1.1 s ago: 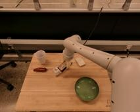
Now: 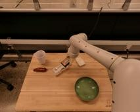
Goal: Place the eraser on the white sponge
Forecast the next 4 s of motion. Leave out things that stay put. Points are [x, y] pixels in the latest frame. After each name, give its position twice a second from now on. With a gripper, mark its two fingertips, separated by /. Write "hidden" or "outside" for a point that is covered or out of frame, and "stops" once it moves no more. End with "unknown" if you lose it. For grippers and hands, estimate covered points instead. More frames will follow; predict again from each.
black eraser with label: [66, 61] [70, 61] [71, 61] [74, 60] [77, 60] [77, 60] [78, 60] [80, 62] [80, 62]
white sponge: [80, 62] [80, 62] [80, 62] [80, 62] [80, 62] [80, 62] [81, 62] [82, 64] [82, 64]
robot's right gripper: [71, 66]/[66, 59] [72, 64]/[70, 60] [73, 61]/[72, 60] [76, 60]/[75, 59] [78, 61]/[77, 58] [80, 65]/[77, 56] [81, 65]/[77, 56] [83, 64]/[79, 54] [86, 61]/[81, 50]

